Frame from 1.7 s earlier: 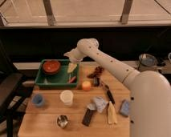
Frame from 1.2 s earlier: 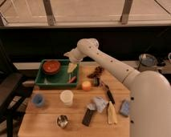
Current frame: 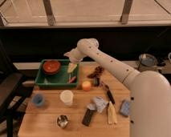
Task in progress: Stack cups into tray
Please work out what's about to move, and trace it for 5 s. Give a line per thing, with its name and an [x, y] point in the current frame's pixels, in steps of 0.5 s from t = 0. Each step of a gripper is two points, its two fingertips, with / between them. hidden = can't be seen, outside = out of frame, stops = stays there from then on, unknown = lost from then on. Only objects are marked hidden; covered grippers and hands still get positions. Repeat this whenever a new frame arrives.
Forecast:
small metal cup: [63, 122] [63, 122] [63, 122] [63, 122] [63, 122] [63, 122] [63, 122] [63, 122] [63, 122] [63, 122] [58, 119]
robot's right gripper: [69, 72]/[65, 57] [69, 72]/[65, 57] [69, 79]/[62, 64] [67, 87]/[59, 71] [63, 97]/[55, 81] [63, 97]/[55, 81] [61, 104]/[51, 88] [57, 119]/[45, 103] [59, 122]/[47, 106] [60, 121]/[50, 107] [56, 119]/[52, 113]

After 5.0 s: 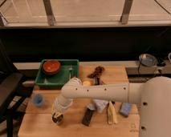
small metal cup: [58, 119] [52, 109] [46, 99] [39, 93] [39, 94] [39, 97] [38, 98] stops
robot's right gripper: [56, 119]/[52, 113] [52, 112]/[51, 111] [43, 96]/[42, 95] [35, 91]/[34, 90] [38, 93]/[35, 90] [42, 99]/[32, 89] [41, 102]/[30, 91] [39, 103]/[29, 92] stops

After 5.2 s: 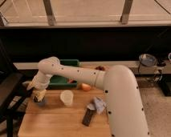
small metal cup: [39, 98] [39, 99] [40, 99] [39, 99] [39, 99] [38, 98] [40, 95] [44, 90] [57, 90] [64, 91] [67, 92]
blue cup: [40, 100] [40, 100] [41, 100] [40, 101] [40, 101] [39, 100] [40, 95] [44, 90] [57, 90] [64, 91] [67, 93]
robot's right gripper: [39, 101]/[28, 90] [38, 100]/[27, 89] [38, 100]/[27, 90] [40, 101]/[32, 94] [37, 98]/[36, 97] [36, 98]/[35, 97] [36, 93]/[35, 92] [41, 87]/[40, 86] [54, 85]/[54, 84] [61, 86]/[61, 85] [67, 91]/[63, 82]

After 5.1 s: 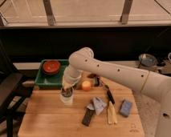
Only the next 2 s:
robot's right gripper: [67, 92]/[62, 82] [67, 98]/[61, 84] [66, 99]/[60, 86] [64, 98]/[58, 86] [66, 96]/[60, 84]

